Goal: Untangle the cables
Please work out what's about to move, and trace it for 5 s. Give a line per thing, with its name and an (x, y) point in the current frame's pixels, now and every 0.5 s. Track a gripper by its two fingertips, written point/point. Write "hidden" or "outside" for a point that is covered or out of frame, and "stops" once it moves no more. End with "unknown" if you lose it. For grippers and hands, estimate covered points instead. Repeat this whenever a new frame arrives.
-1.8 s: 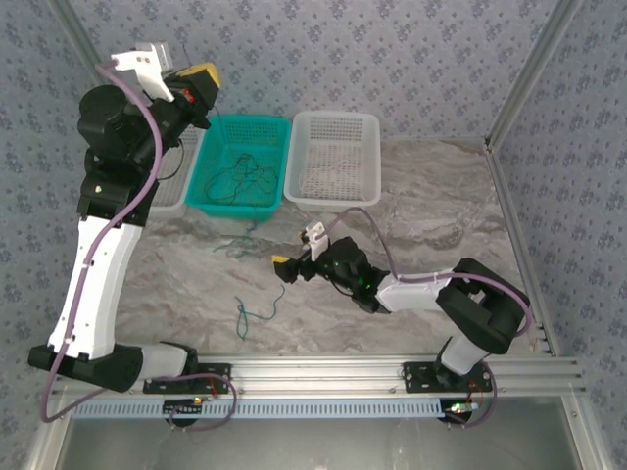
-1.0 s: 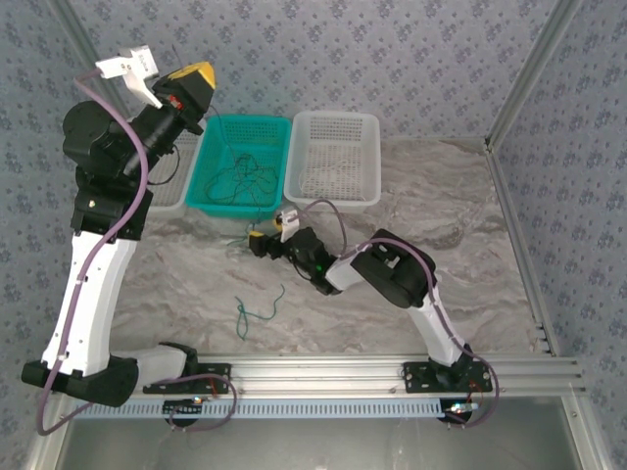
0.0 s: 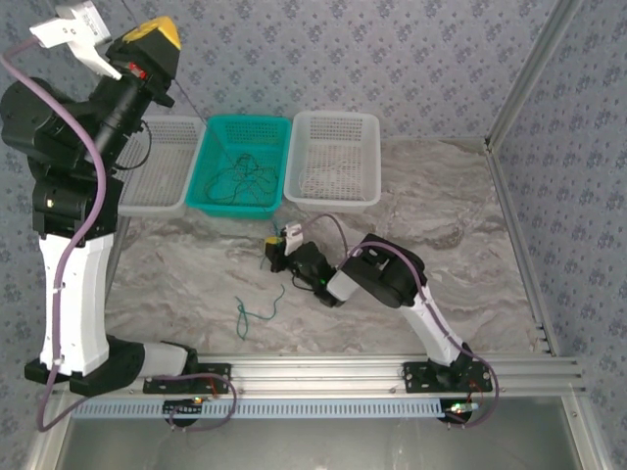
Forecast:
thin black cable: (206, 124) (217, 115) (233, 137) (289, 215) (319, 237) (331, 242) (343, 239) (343, 240) (343, 241) (346, 241) (332, 242)
green cable: (272, 240) (296, 235) (326, 232) (369, 213) (367, 213) (363, 213) (368, 207) (363, 215) (362, 217) (369, 215) (406, 213)
robot's left gripper: (166, 21)/(166, 21) outside outside (244, 149)/(244, 149) (274, 193)/(292, 201) (340, 202)/(348, 229) (358, 206)/(361, 217) (344, 193)/(348, 210) (360, 200)/(361, 218) (368, 212)/(368, 212) (316, 180)/(316, 180)
robot's right gripper: (267, 240)/(268, 239) (291, 233)/(292, 232) (324, 241)/(326, 241) (367, 218)/(368, 217) (360, 220)/(362, 218) (352, 226)/(353, 225) (359, 215)/(360, 213) (353, 228)/(354, 226) (353, 228)/(354, 227) (357, 227)/(359, 226) (392, 222)/(394, 222)

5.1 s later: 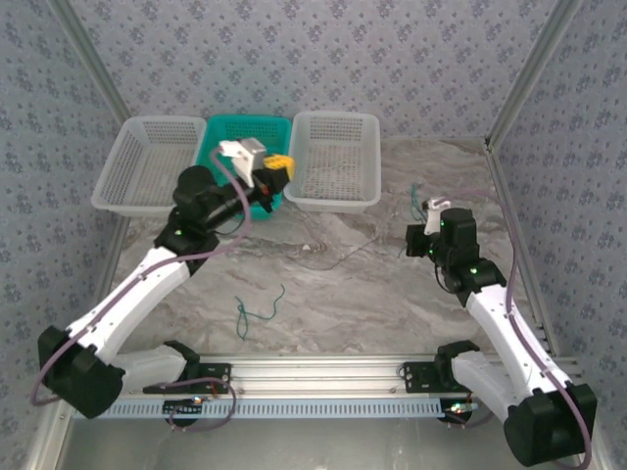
thin black cable: (328, 243) (338, 241) (347, 239) (351, 234) (330, 217) (311, 197) (296, 158) (270, 110) (253, 145) (254, 156) (258, 159)
green cable: (414, 212) (394, 209) (374, 206) (359, 204) (366, 210) (376, 218) (390, 227) (389, 225) (390, 223) (366, 215) (341, 210)
robot's left gripper: (293, 162)/(293, 162) (319, 177)/(325, 187) (335, 188)/(344, 212) (351, 165)/(358, 191) (337, 154)/(337, 154) (313, 142)/(313, 142) (275, 69)/(275, 69) (239, 5)/(239, 5) (217, 58)/(237, 60) (257, 112)/(281, 122) (322, 187)/(333, 213)
robot's right gripper: (409, 227)/(411, 227) (393, 229)/(394, 229) (366, 206)/(368, 206) (344, 225)/(345, 225) (351, 226)/(353, 225) (380, 239)/(381, 239) (391, 247)/(392, 247) (390, 246)/(391, 247) (391, 246)/(392, 246) (381, 227)/(382, 227) (344, 230)/(345, 229)

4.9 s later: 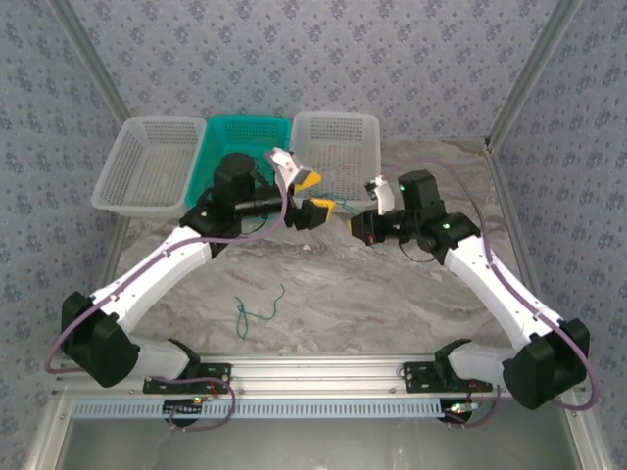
green cable: (343, 208) (332, 219) (329, 217) (323, 194) (321, 179) (319, 181) (322, 188) (189, 157) (146, 184) stops
robot's left gripper: (320, 179)/(334, 203) (330, 206)/(335, 223) (326, 210)/(326, 211) (293, 168)/(294, 169) (300, 174)/(300, 174) (299, 177)/(299, 178) (301, 181)/(301, 182) (196, 134)/(197, 134) (131, 168)/(141, 160) (161, 147)/(177, 136) (247, 198)/(276, 215)
robot's right gripper: (349, 226)/(350, 226) (336, 238)/(337, 237) (334, 234)/(335, 233) (364, 256)/(364, 257) (353, 220)/(371, 208) (334, 201)/(336, 200) (341, 206)/(342, 205) (346, 217)/(367, 206) (357, 222)/(380, 213) (341, 234)/(363, 228) (296, 280)/(317, 269)

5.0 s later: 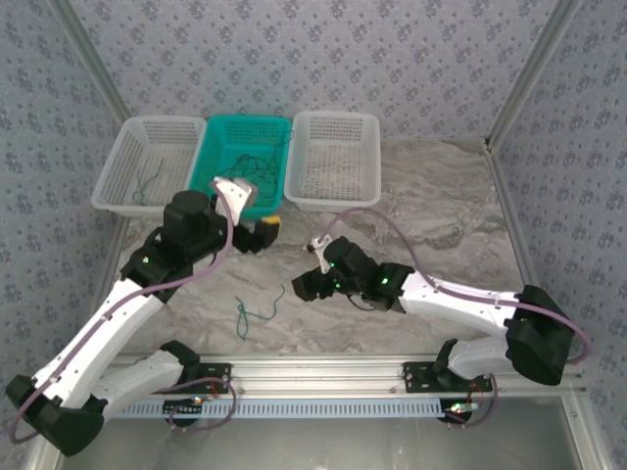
green cable: (256, 313) (256, 313) (264, 288) (273, 263) (276, 258) (279, 258) (281, 243) (256, 218) (212, 165) (177, 126) (171, 148)
robot's left gripper: (248, 199)/(276, 217) (228, 235)/(257, 266) (236, 237)/(265, 265) (234, 221)/(266, 219) (251, 232)/(271, 223) (271, 232)/(271, 232) (217, 213)/(217, 213) (192, 205)/(192, 205) (154, 105)/(154, 105) (79, 73)/(79, 73) (88, 107)/(88, 107)
robot's right gripper: (296, 281)/(317, 269) (279, 302)/(299, 288) (281, 269)/(282, 268) (304, 240)/(305, 239) (314, 238)/(315, 238) (314, 237)/(315, 237) (363, 237)/(364, 237) (358, 236)/(359, 236) (324, 235)/(344, 229) (332, 233)/(356, 229) (334, 237)/(357, 233)

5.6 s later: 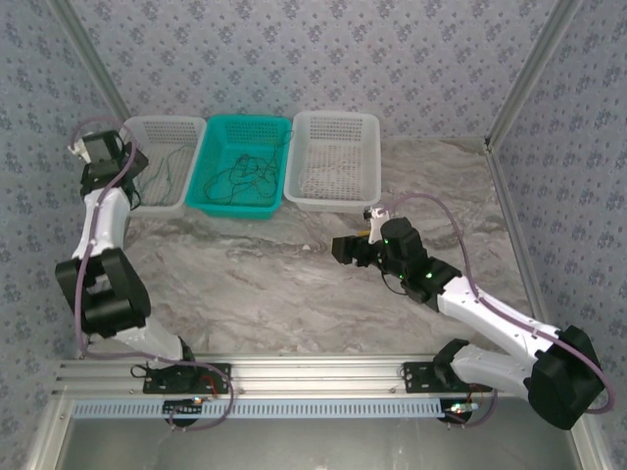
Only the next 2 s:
robot's left gripper: (101, 180)/(128, 155) (135, 180)/(167, 158) (197, 234)/(234, 234) (170, 217)/(205, 214) (177, 235)/(210, 232)
robot's right gripper: (334, 240)/(358, 236) (386, 218)/(420, 225) (443, 241)/(478, 253) (425, 228)/(458, 233) (424, 225)/(458, 230)

